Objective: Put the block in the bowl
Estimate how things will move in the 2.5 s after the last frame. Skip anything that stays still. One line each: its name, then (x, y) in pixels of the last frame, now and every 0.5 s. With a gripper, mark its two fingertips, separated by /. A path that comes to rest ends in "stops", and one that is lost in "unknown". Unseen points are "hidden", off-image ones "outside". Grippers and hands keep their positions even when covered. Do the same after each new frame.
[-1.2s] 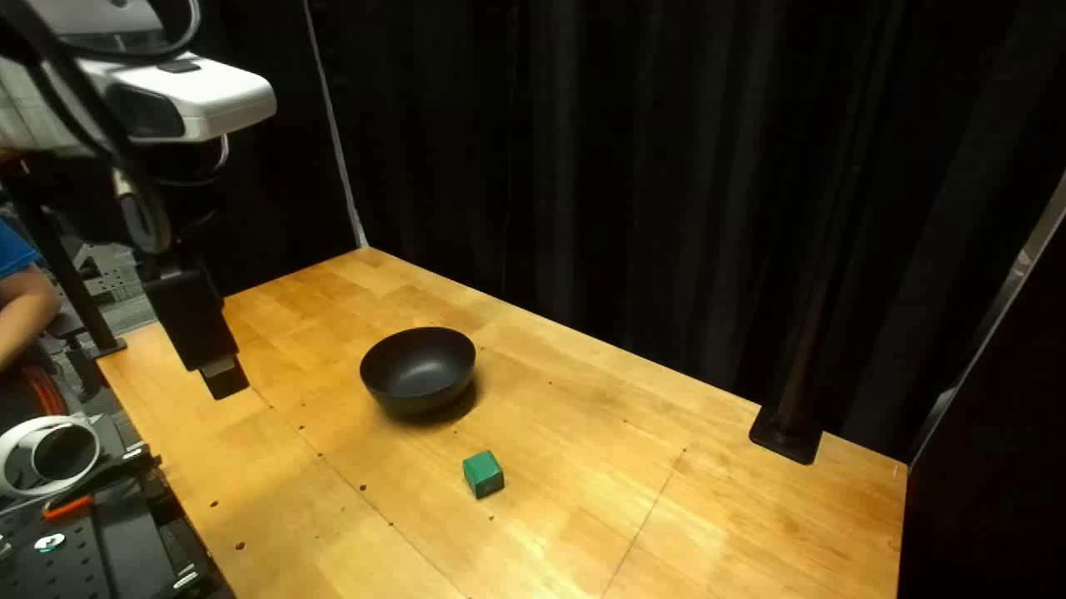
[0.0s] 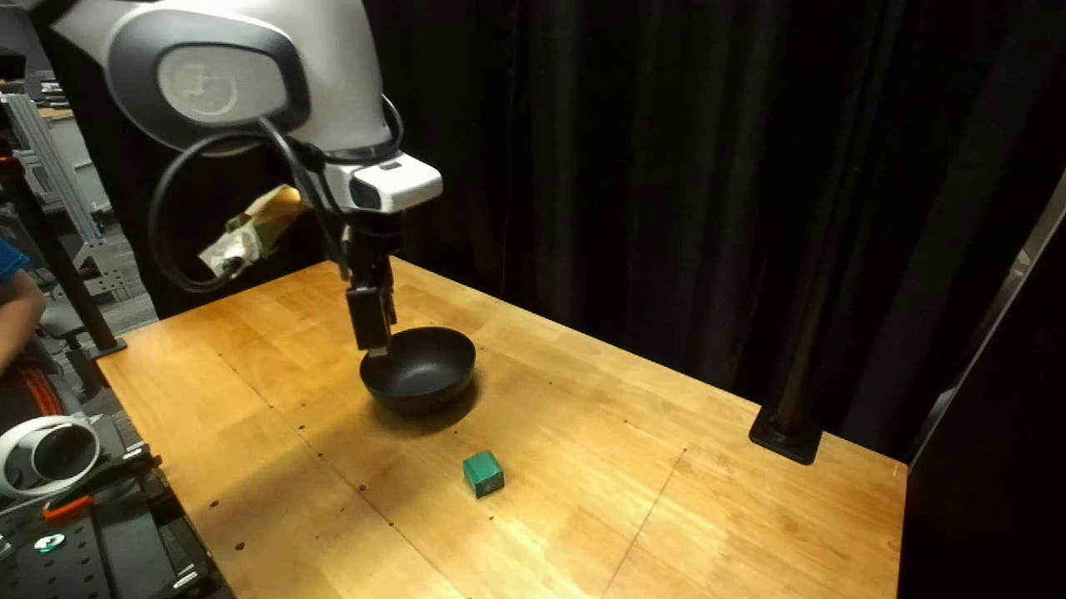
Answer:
green block: (483, 474) (483, 474) (483, 475) (482, 478) (474, 461) (415, 386)
gripper: (387, 371)/(389, 328) (465, 441)/(464, 394) (503, 484)/(489, 433) (497, 515)/(480, 473) (474, 499)/(460, 470) (414, 385)/(404, 357)

